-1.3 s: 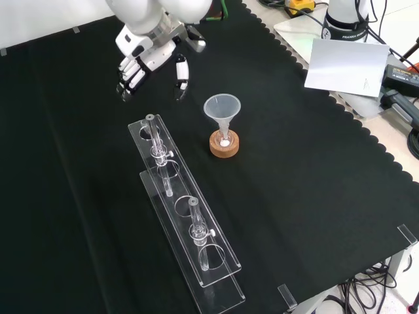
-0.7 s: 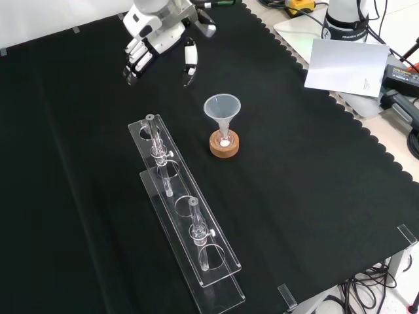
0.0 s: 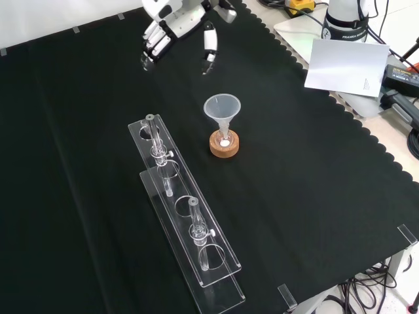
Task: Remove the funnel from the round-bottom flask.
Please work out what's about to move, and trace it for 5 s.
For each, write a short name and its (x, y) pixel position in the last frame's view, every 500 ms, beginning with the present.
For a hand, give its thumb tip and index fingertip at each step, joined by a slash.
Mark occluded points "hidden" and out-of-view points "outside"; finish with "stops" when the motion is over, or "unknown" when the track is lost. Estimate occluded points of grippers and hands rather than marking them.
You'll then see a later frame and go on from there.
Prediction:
translucent plastic funnel: (223, 113) (223, 113) (223, 113) (223, 113) (223, 113) (223, 113) (223, 113) (223, 113) (223, 111) (224, 107) (225, 101)
white five-fingered robot hand: (204, 73)/(147, 69) (232, 77)/(172, 75) (252, 86)/(191, 87) (254, 94)/(193, 97) (255, 102)/(195, 106) (257, 109)/(197, 116) (254, 112)/(197, 119) (251, 115)/(196, 123) (249, 116)/(197, 123) (248, 114)/(199, 118) (247, 110)/(201, 112)

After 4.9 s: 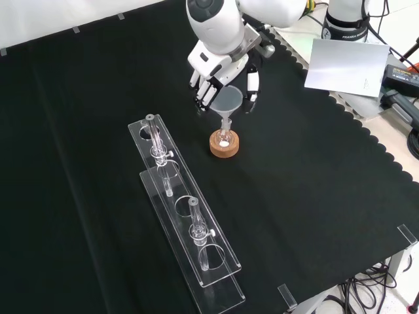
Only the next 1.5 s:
translucent plastic funnel: (225, 104) (225, 93) (224, 83) (223, 77)
white five-fingered robot hand: (247, 112)/(201, 114) (246, 103)/(201, 104) (246, 95)/(200, 94) (246, 90)/(199, 88)

